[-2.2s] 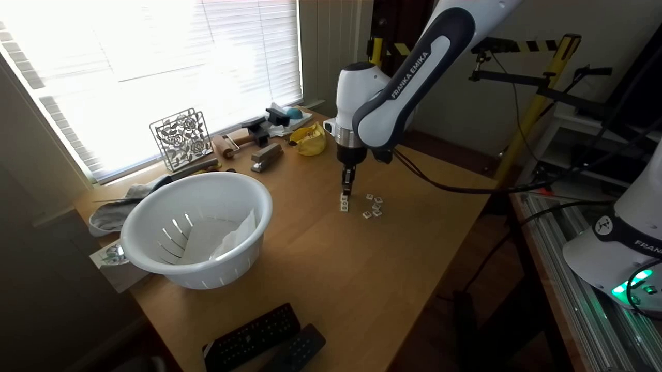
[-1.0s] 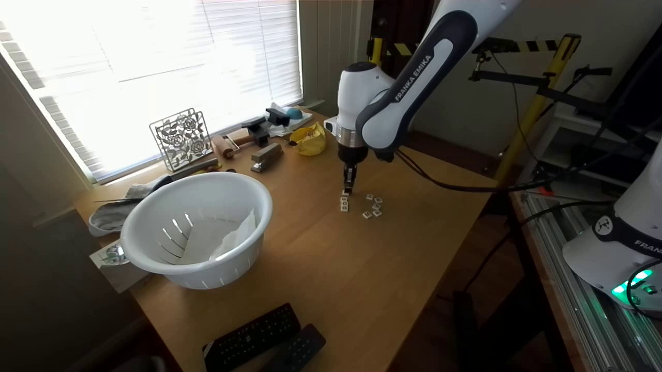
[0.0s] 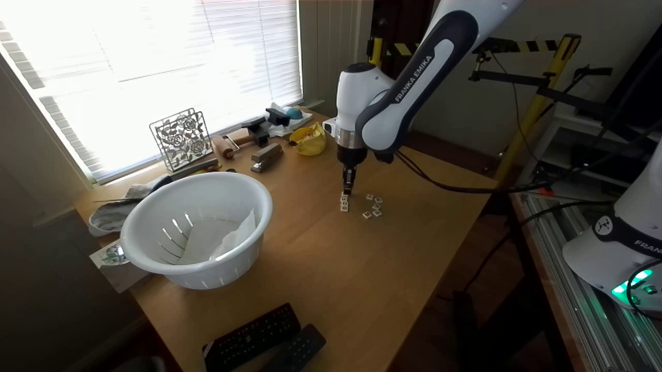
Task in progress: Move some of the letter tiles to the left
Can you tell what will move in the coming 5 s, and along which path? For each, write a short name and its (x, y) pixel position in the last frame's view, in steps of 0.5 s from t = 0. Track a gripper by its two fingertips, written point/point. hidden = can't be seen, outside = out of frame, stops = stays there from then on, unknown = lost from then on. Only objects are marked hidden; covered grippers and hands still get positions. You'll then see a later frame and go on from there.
gripper: (348, 193)/(348, 193) (347, 193)/(347, 194) (348, 194)/(348, 194) (348, 194)/(348, 195) (348, 194)/(348, 194) (348, 193)/(348, 193) (348, 191)/(348, 191) (349, 184)/(348, 191) (351, 178)/(349, 195) (355, 174)/(353, 194) (359, 171)/(357, 191)

